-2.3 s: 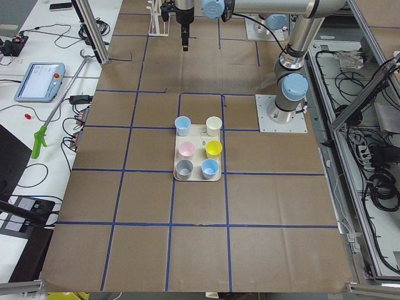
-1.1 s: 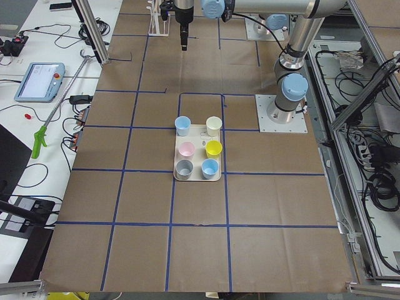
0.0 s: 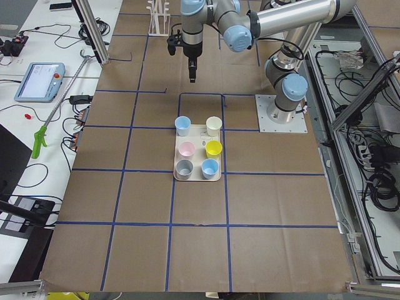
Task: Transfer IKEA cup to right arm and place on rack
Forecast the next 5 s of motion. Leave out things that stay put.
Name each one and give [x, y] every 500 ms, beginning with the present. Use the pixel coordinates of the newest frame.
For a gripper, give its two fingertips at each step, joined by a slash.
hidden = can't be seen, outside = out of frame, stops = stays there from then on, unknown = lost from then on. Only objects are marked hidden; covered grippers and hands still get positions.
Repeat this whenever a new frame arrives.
light blue cup: [182, 126] [182, 126] [182, 126] [182, 126] [182, 126] [183, 126] [184, 126] [184, 126] [179, 112] [173, 96] [162, 82]
robot's left gripper: [193, 83]/[193, 69] [192, 99]/[192, 84] [186, 109]/[187, 95] [183, 118]/[183, 104] [185, 124]/[185, 109] [188, 128]/[188, 114] [188, 128]/[188, 117] [186, 122]/[186, 121] [180, 111]/[180, 110] [176, 91]/[176, 90] [169, 83]/[169, 82]

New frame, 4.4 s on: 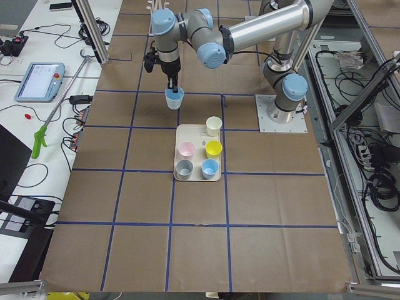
light blue cup: [174, 98] [164, 84] [154, 71] [153, 52] [157, 32] [158, 30] [158, 27] stops
robot's left gripper: [176, 93]/[176, 92] [171, 84]/[171, 84] [157, 69]/[157, 68] [154, 47]/[154, 47] [164, 30]/[165, 30] [168, 27]/[169, 27] [165, 24]/[165, 24] stops
robot's right gripper: outside outside outside outside outside outside/[168, 4] [161, 1]/[170, 16] [161, 8]/[170, 21] [159, 11]/[168, 24] [159, 16]/[169, 29] [155, 17]/[165, 30]

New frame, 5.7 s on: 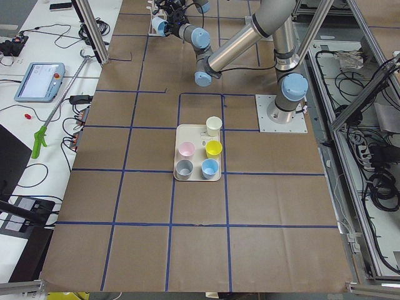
robot's left gripper: [166, 24]/[166, 23] [166, 24]/[166, 23] [166, 24]/[166, 23] [166, 24]/[166, 23] [166, 24]/[166, 23] [166, 23]/[166, 23] [166, 23]/[166, 23] [164, 25]/[168, 21] [161, 27]/[172, 18] [161, 35]/[173, 24] [159, 50]/[169, 36]
robot's right gripper: [154, 16]/[163, 29] [155, 18]/[164, 30] [155, 20]/[164, 32] [154, 19]/[163, 32] [154, 20]/[163, 33] [153, 21]/[162, 33] [153, 22]/[160, 32] [153, 22]/[160, 31] [153, 22]/[160, 31] [152, 20]/[158, 29] [148, 14]/[152, 21]

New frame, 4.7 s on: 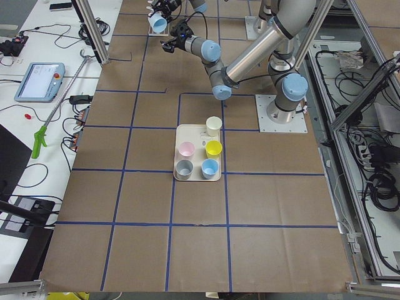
light blue cup: [157, 22] hidden hidden hidden hidden hidden hidden [151, 4] stops
robot's left gripper: [162, 42]/[173, 29] [156, 56]/[163, 41] [151, 63]/[155, 47] [167, 61]/[169, 47] [183, 54]/[184, 42] [185, 52]/[186, 40] [190, 67]/[189, 53] [205, 89]/[203, 75] [214, 104]/[212, 88] [213, 110]/[212, 95] [214, 118]/[213, 104]
robot's right gripper: [150, 18]/[156, 27] [146, 10]/[149, 15] outside outside outside outside outside [145, 1]/outside outside stops

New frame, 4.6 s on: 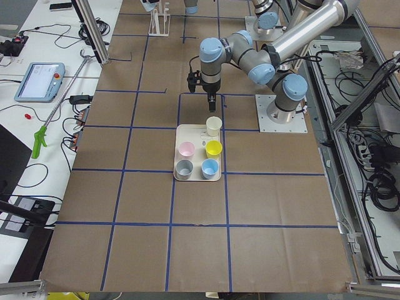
cream cup: [214, 126] [214, 126] [214, 126] [214, 126] [214, 126] [212, 126] [209, 126] [198, 109] [188, 92] [166, 73] [150, 54]
robot's left gripper: [212, 112]/[212, 97] [214, 118]/[213, 104] [213, 123]/[213, 109] [215, 125]/[214, 110] [213, 126]/[213, 114] [212, 123]/[212, 120] [209, 121]/[209, 120] [201, 110]/[201, 110] [189, 87]/[189, 87] [167, 72]/[167, 71] [151, 49]/[152, 49]
robot's right gripper: [143, 1]/outside [142, 2]/outside [142, 3]/outside [143, 3]/outside [143, 2]/outside outside outside outside outside outside outside

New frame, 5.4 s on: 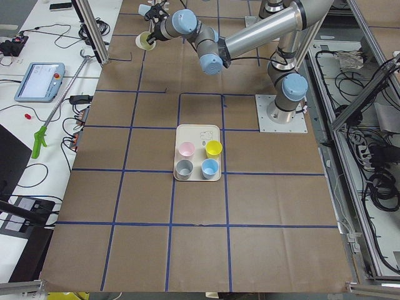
cream cup: [145, 41] [149, 38] [154, 36] [157, 32] [158, 30] stops
robot's left gripper: [150, 38]/[151, 38] [154, 29]/[155, 29] [161, 31]/[161, 31] [163, 29]/[164, 29] [165, 26]/[165, 26] stops
robot's right gripper: outside outside/[162, 5] outside/[165, 11] [157, 4]/[167, 20] [158, 12]/[168, 26] [156, 15]/[166, 29] [155, 18]/[165, 31] [154, 21]/[164, 34] [154, 21]/[164, 34] [153, 23]/[163, 36] [153, 24]/[162, 36]

